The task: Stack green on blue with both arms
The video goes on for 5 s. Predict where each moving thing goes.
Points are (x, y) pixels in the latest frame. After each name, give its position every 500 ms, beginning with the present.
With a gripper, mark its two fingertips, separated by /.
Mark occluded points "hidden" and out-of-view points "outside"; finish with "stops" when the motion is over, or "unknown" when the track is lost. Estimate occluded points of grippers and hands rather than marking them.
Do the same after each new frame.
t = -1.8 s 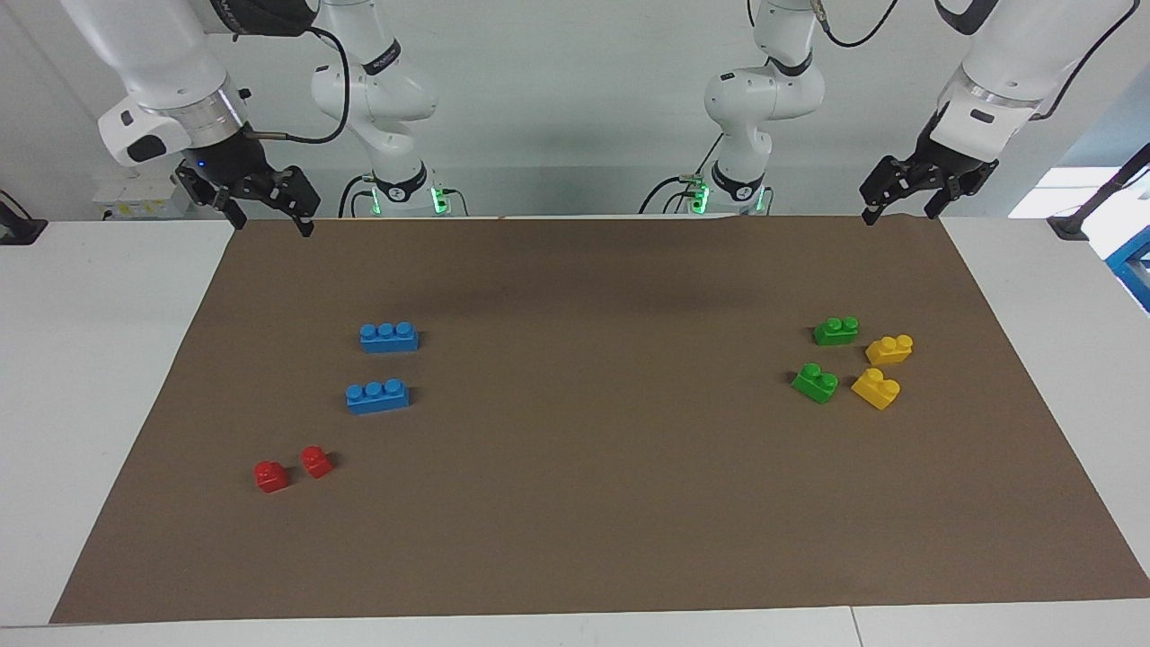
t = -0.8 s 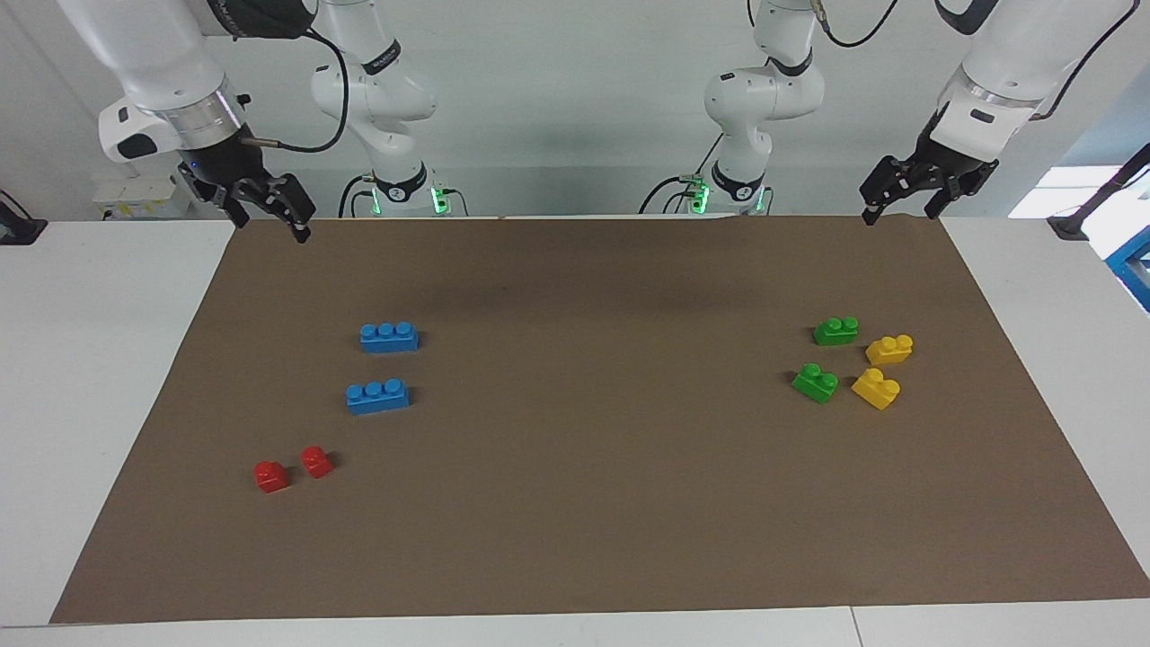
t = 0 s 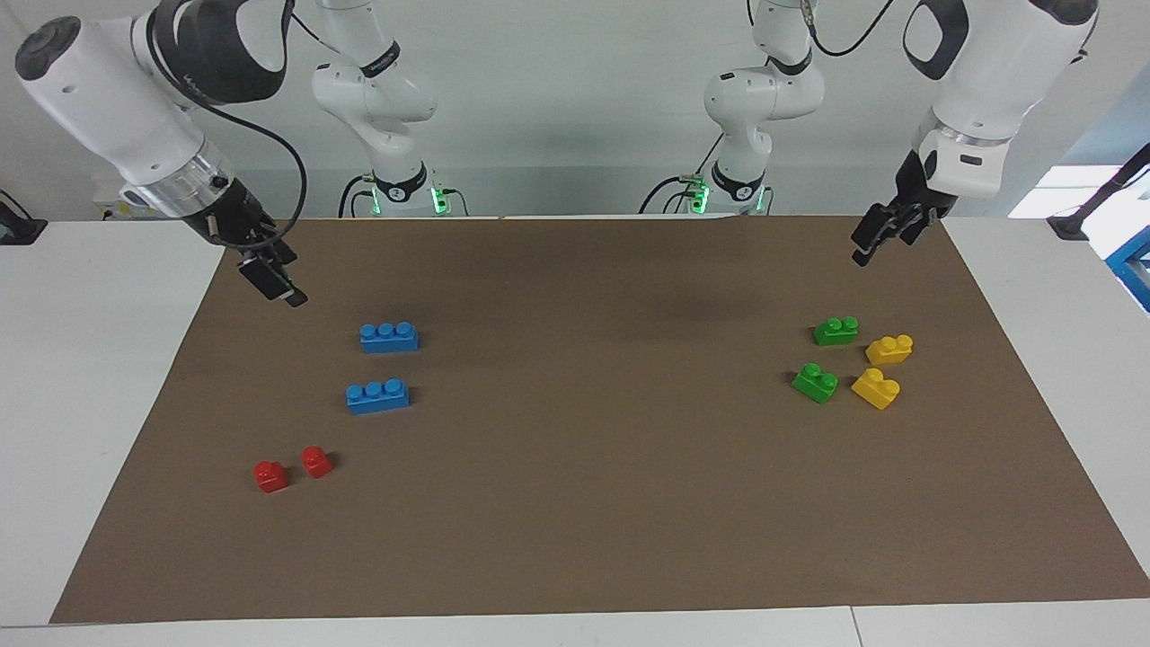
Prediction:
blue brick: (377, 395) (377, 395) (377, 395) (377, 395) (377, 395) (377, 395) (377, 395) (380, 397) (449, 374) (519, 368) (554, 374)
green brick: (814, 381) (814, 381) (814, 381) (814, 381) (813, 383) (814, 383) (824, 367) (793, 334) (738, 311) (725, 307) (722, 307)
robot's left gripper: (854, 270)/(895, 248) (835, 317)/(863, 287) (831, 380)/(847, 346) (823, 405)/(835, 369) (823, 406)/(831, 379) (825, 405)/(828, 391) (839, 391)/(843, 376) (806, 349)/(805, 332) (757, 328)/(753, 311) (746, 323)/(741, 306) (746, 323)/(740, 306)
robot's right gripper: (299, 273)/(305, 314) (327, 320)/(323, 367) (347, 337)/(343, 384) (353, 358)/(352, 403) (357, 372)/(353, 417) (361, 386)/(357, 430) (367, 390)/(366, 425) (373, 395)/(374, 410) (419, 382)/(420, 399) (500, 361)/(501, 378) (553, 370)/(553, 386)

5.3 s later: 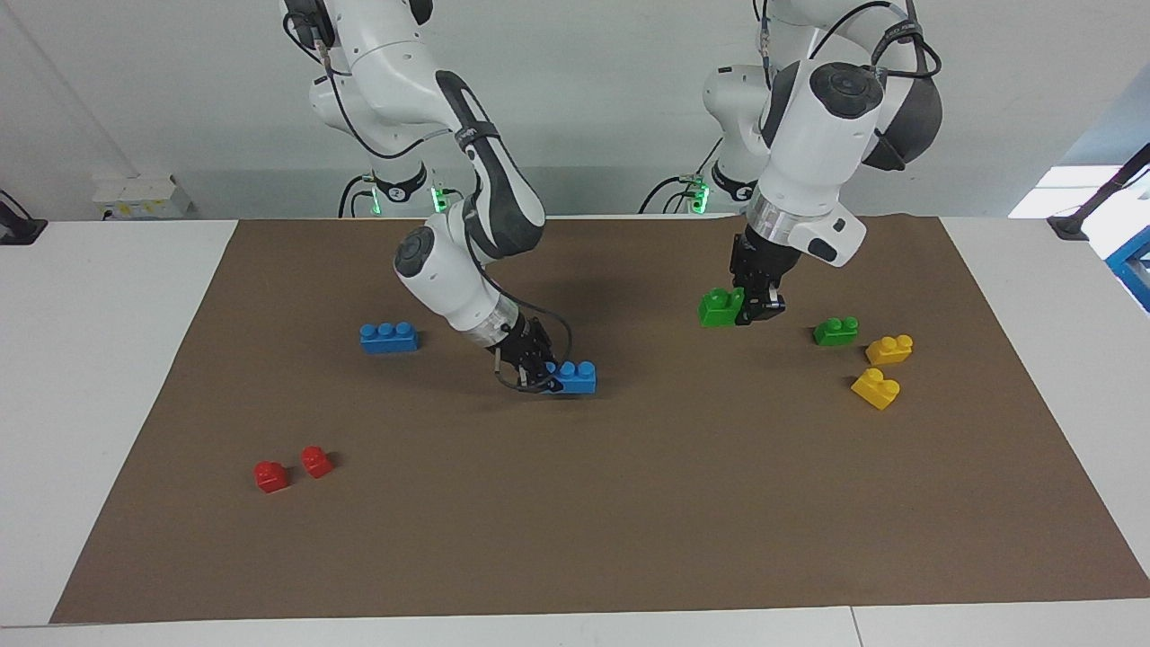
blue brick: (568, 377) (602, 379) stops
green brick: (721, 307) (665, 316) (634, 331) (624, 343) (614, 360) (613, 364) stops
robot's left gripper: (730, 324)/(723, 307) (684, 330)/(678, 315) (655, 343)/(650, 328) (644, 357)/(640, 343) (629, 372)/(626, 358) (631, 377)/(627, 363) (630, 383)/(627, 370) (637, 389)/(632, 362) (694, 383)/(685, 346) (786, 349)/(789, 309) (869, 287)/(904, 262)
robot's right gripper: (573, 377)/(572, 393) (596, 375)/(595, 390) (597, 378)/(597, 392) (597, 378)/(597, 392) (597, 378)/(597, 393) (597, 378)/(597, 393) (597, 378)/(597, 393) (597, 378)/(597, 393) (593, 371)/(591, 404) (577, 374)/(572, 413) (524, 368)/(516, 411)

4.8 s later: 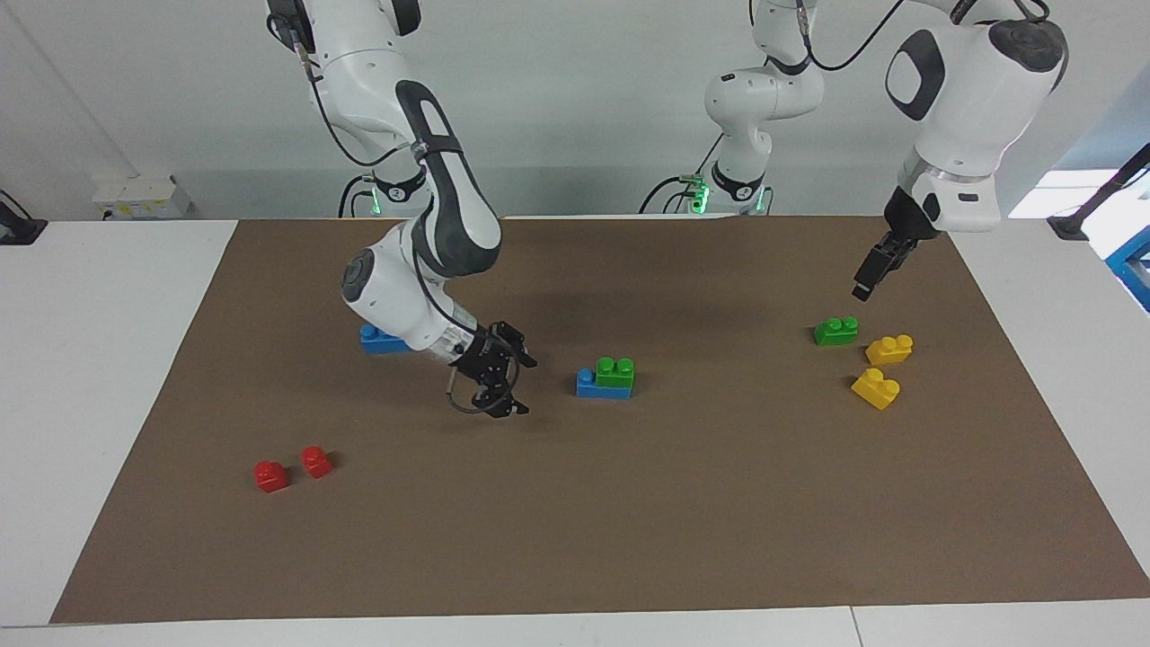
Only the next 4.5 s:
robot's left gripper: (853, 307)/(875, 274) (877, 263)/(924, 248) (877, 244)/(927, 230) stops
robot's right gripper: (544, 370)/(536, 412) (467, 361)/(471, 401) (375, 344)/(401, 374) (289, 326)/(335, 340) (253, 248)/(305, 259) (243, 193)/(298, 203) (243, 215)/(297, 226) (242, 215)/(297, 227) (234, 220)/(293, 226) (234, 221)/(295, 225)

